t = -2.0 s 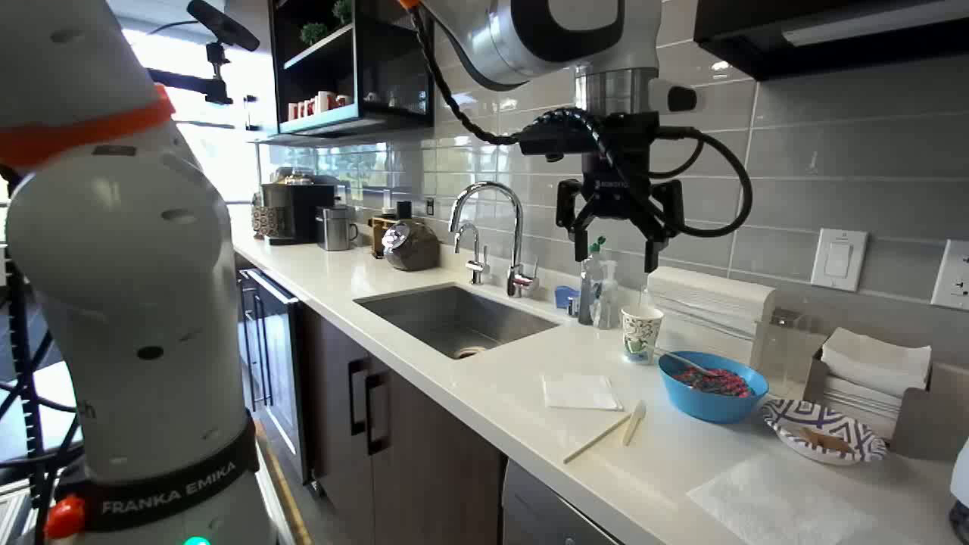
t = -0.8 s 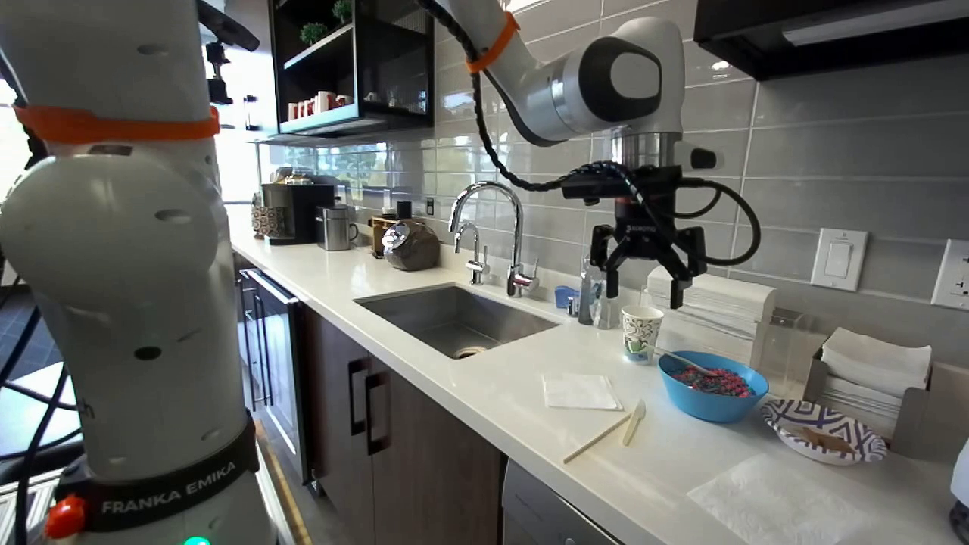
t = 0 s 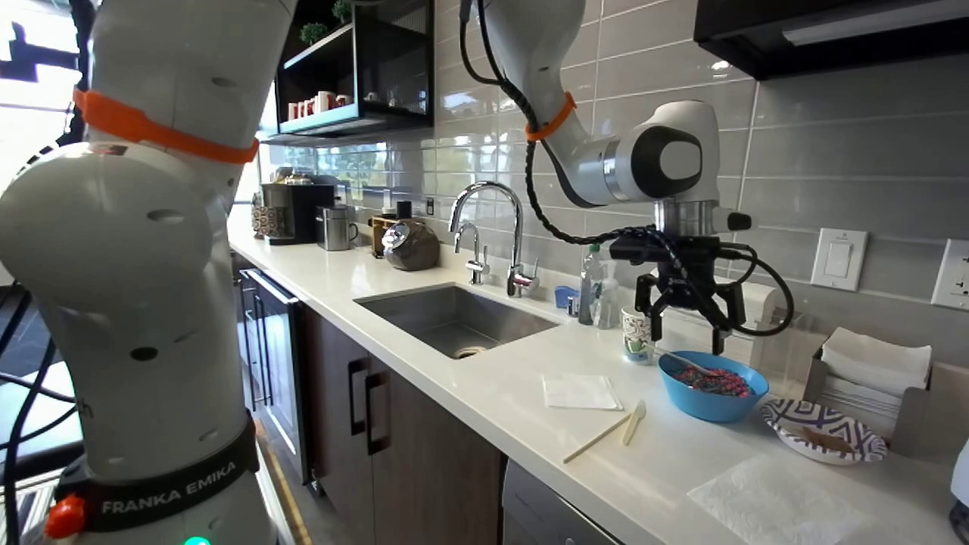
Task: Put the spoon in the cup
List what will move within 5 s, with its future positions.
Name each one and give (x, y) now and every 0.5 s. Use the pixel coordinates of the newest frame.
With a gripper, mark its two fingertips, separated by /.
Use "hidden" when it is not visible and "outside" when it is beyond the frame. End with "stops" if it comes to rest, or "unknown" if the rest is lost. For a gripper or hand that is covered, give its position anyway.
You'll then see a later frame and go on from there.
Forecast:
gripper: (716, 353)/(659, 341) (713, 358)/(658, 344) (728, 386)/(673, 370) (730, 395)/(685, 381) (733, 398)/(690, 386) (730, 395)/(691, 384) (719, 394)/(689, 384) (714, 396)/(685, 387) (706, 401)/(692, 397) (710, 400)/(696, 395) (719, 389)/(704, 385)

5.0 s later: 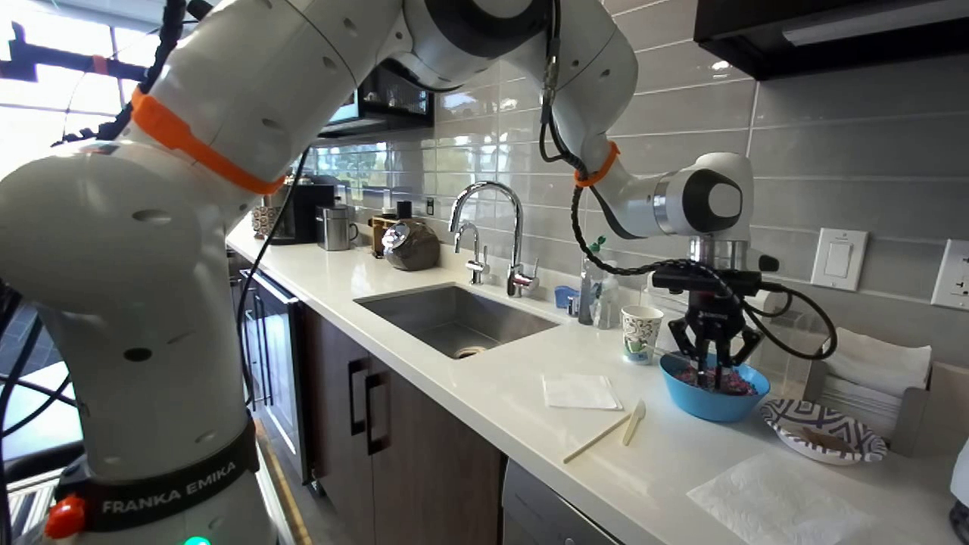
metal spoon: (709, 375) (711, 367) (717, 358) (722, 350) (726, 347) (727, 345) (724, 344) (730, 334) (706, 301) (665, 275) (644, 268)
gripper: (719, 389)/(704, 385) (721, 369)/(706, 367) (728, 354)/(713, 354) (733, 348)/(717, 348) (743, 338)/(727, 340) (742, 327)/(727, 330) (741, 331)/(725, 333) (747, 335)/(729, 333) (725, 300)/(709, 299) (678, 270)/(665, 270) (661, 257)/(649, 259)

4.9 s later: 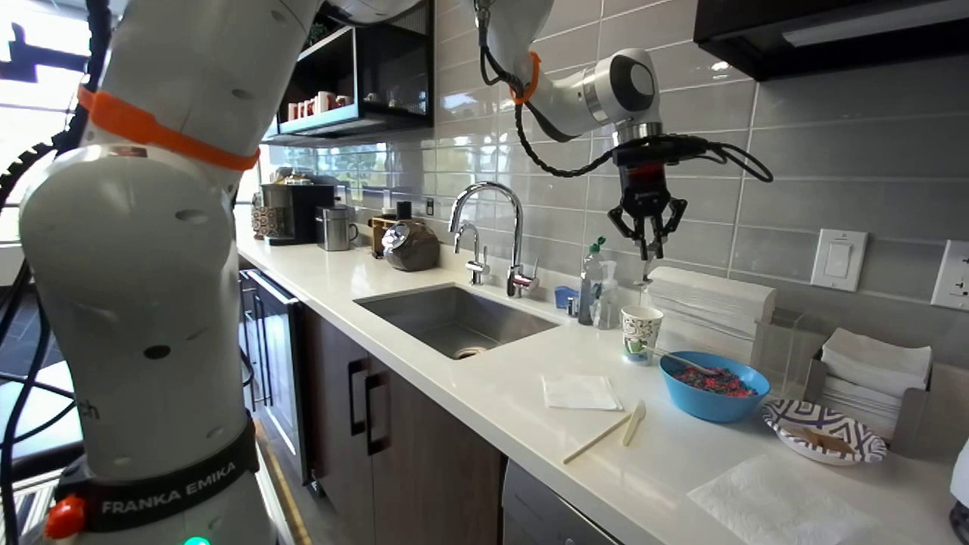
metal spoon: (645, 268) (639, 268) (631, 269) (633, 274) (640, 280) (646, 287) (643, 297) (639, 307) (635, 316) (638, 318) (648, 318)
gripper: (661, 258)/(649, 259) (656, 258)/(644, 259) (644, 255)/(632, 256) (657, 260)/(646, 261) (663, 262)/(653, 264) (662, 268)/(653, 271) (660, 278)/(651, 281) (655, 288)/(647, 291) (651, 296)/(643, 298) (653, 298)/(645, 300) (669, 297)/(661, 300)

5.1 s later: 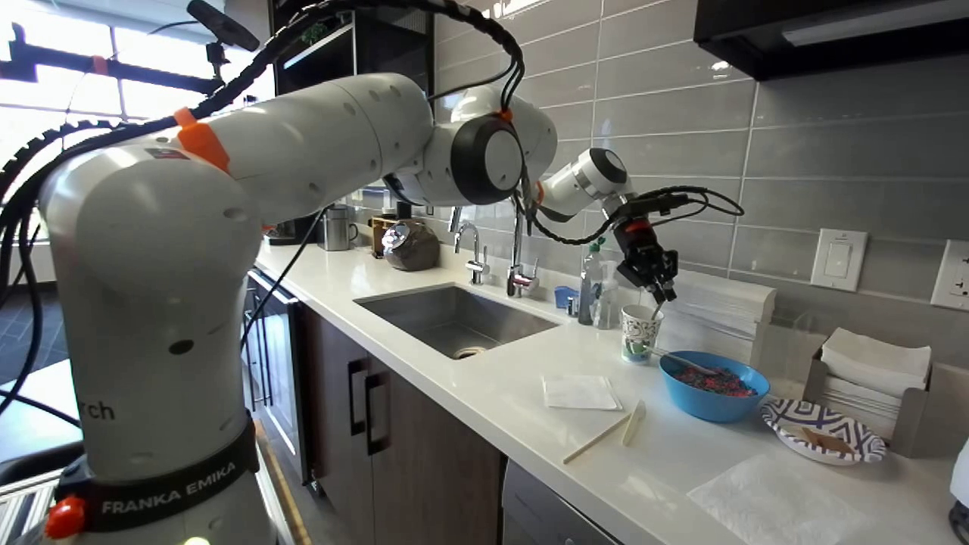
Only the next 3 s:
gripper: (673, 297)/(664, 300) (670, 301)/(662, 303) (667, 302)/(659, 304) (670, 300)/(656, 303) (674, 294)/(643, 301) (646, 267)/(606, 270) (634, 214)/(590, 220)

